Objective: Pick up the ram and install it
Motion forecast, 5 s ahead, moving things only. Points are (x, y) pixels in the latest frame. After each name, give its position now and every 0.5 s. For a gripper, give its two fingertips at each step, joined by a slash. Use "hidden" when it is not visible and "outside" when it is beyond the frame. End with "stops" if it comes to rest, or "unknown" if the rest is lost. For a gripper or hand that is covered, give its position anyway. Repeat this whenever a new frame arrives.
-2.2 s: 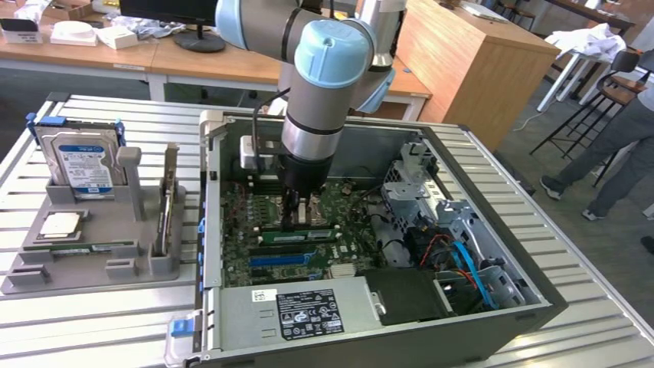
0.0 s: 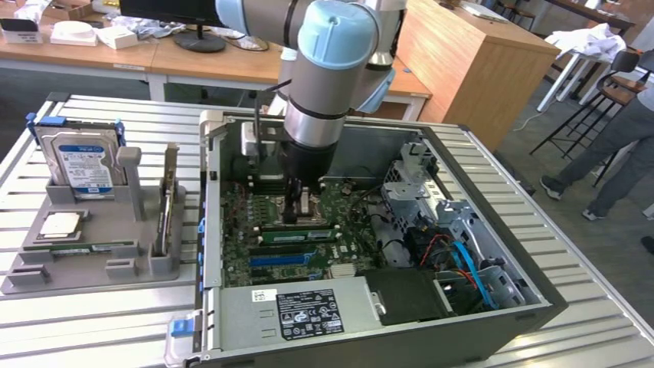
gripper: (289, 221)/(289, 221) (290, 216)/(290, 216) (291, 209)/(291, 209) (292, 203)/(292, 203) (295, 192)/(295, 192) (296, 186)/(296, 186) (297, 180)/(297, 181) (298, 176)/(298, 176) (299, 174)/(299, 174) (300, 174)/(300, 174) (307, 174)/(307, 174)

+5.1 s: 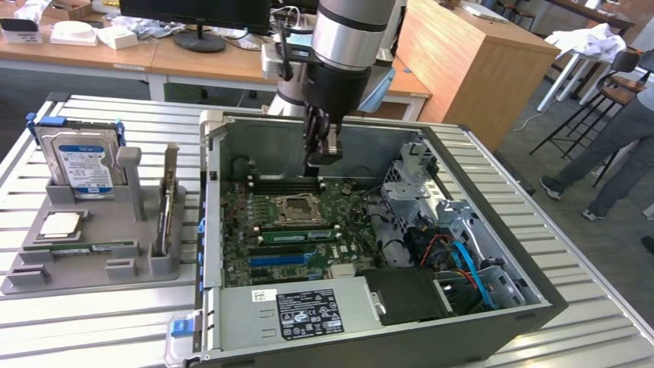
gripper: (308, 174)/(308, 174) (316, 174)/(316, 174) (320, 174)/(320, 174) stops

